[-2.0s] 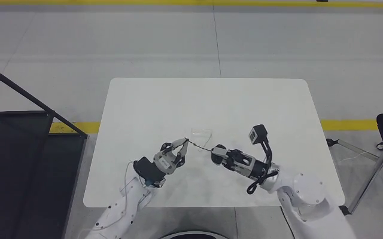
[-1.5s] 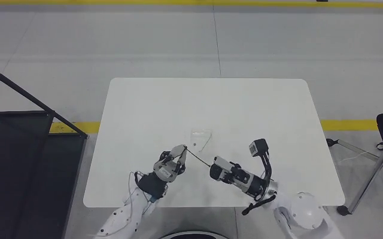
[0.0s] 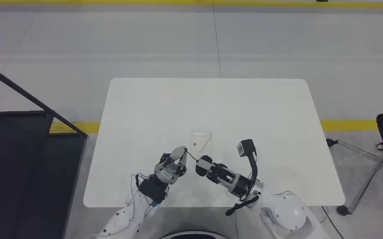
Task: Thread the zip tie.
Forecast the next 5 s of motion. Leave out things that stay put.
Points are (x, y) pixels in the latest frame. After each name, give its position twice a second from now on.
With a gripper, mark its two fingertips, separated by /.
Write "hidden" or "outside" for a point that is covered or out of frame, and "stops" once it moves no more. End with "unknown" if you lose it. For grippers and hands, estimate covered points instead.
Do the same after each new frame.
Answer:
black zip tie: (198, 161) (198, 160) (199, 159) (198, 158) (195, 157) (189, 153) (184, 149) (182, 147) stops
robot's left gripper: (186, 148)/(186, 148) (186, 148)/(186, 148) (188, 149)/(189, 150) (189, 150)/(190, 151) (190, 151)/(191, 151) (187, 149)/(188, 150) (179, 144)/(179, 145) (176, 141)/(177, 142) (180, 142)/(180, 142) (178, 140)/(178, 140) (182, 141)/(182, 142)
robot's right gripper: (197, 160)/(197, 161) (197, 161)/(197, 161) (196, 159)/(196, 159) (200, 157)/(200, 157) (198, 158)/(198, 158) (199, 155)/(197, 158) (214, 155)/(206, 164) (224, 170)/(213, 160) (217, 174)/(211, 160) (198, 172)/(202, 157) (190, 169)/(194, 159)

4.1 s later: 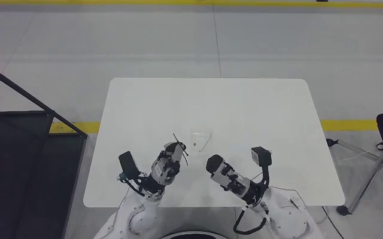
black zip tie: (180, 145) (182, 145) (183, 146) (185, 146) (185, 146) (186, 147) (190, 136) (194, 134) (195, 140) (193, 143) (188, 146)
black zip tie: (183, 155) (184, 155) (186, 156) (187, 156) (187, 157) (189, 158) (194, 152) (198, 153) (200, 158) (199, 162) (196, 166)
robot's left gripper: (180, 141)/(180, 142) (178, 140)/(179, 140) (183, 141)/(183, 142) (185, 143)/(185, 143) (185, 144)/(185, 144) (186, 144)/(186, 144) (178, 137)/(192, 160) (150, 126)/(169, 153) (151, 134)/(182, 171) (156, 136)/(189, 174) (167, 141)/(195, 170)
robot's right gripper: (213, 176)/(210, 159) (196, 171)/(200, 158) (189, 170)/(193, 160) (189, 169)/(192, 160) (189, 166)/(190, 162) (190, 164)/(190, 163) (194, 160)/(194, 160) (198, 165)/(198, 165) (207, 171)/(207, 171) (206, 172)/(206, 172) (204, 175)/(203, 175)

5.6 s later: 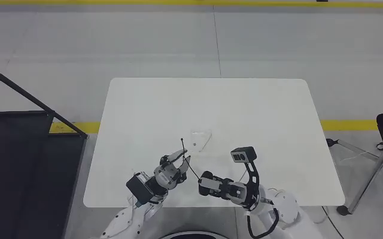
black zip tie: (183, 150) (184, 148) (186, 147) (187, 145) (192, 156) (197, 166) (202, 177) (200, 183) (200, 184) (196, 162) (193, 150)
black zip tie: (192, 170) (193, 169) (194, 167) (195, 166) (203, 167) (210, 168) (218, 169) (223, 170) (226, 171) (212, 160) (200, 153)
robot's left gripper: (181, 148)/(191, 158) (186, 153)/(187, 153) (179, 146)/(194, 161) (180, 147)/(192, 159) (187, 154)/(188, 154) (198, 168)/(198, 168) (200, 182)/(200, 182) (197, 185)/(197, 185) (196, 185)/(196, 185) (181, 168)/(196, 191) (132, 151)/(171, 186)
robot's right gripper: (199, 180)/(199, 180) (200, 178)/(200, 178) (200, 176)/(200, 176) (201, 176)/(201, 176) (202, 175)/(202, 175) (217, 170)/(217, 170) (223, 167)/(223, 167) (232, 165)/(232, 165) (237, 166)/(236, 166) (222, 166)/(222, 166) (203, 153)/(203, 153)

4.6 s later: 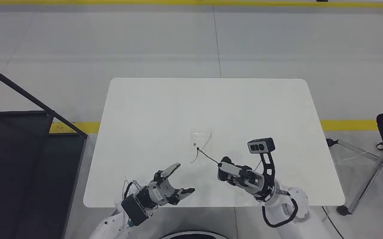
black zip tie: (196, 157) (192, 148) (191, 145) (205, 130) (208, 132) (204, 135) (206, 135) stops
black zip tie: (209, 158) (198, 152) (193, 149) (198, 142) (199, 145) (196, 148) (199, 149) (200, 149) (198, 150) (196, 149) (195, 147)
robot's left gripper: (172, 163)/(194, 194) (126, 150)/(167, 184) (117, 145)/(159, 173) (114, 136)/(155, 161) stops
robot's right gripper: (219, 164)/(219, 164) (199, 152)/(199, 152) (195, 155)/(195, 154) (197, 150)/(198, 150) (197, 153)/(198, 153) (197, 156)/(197, 156) (203, 159)/(203, 159) (202, 156)/(203, 155) (198, 159)/(205, 152) (195, 160)/(225, 137) (217, 146)/(259, 126)

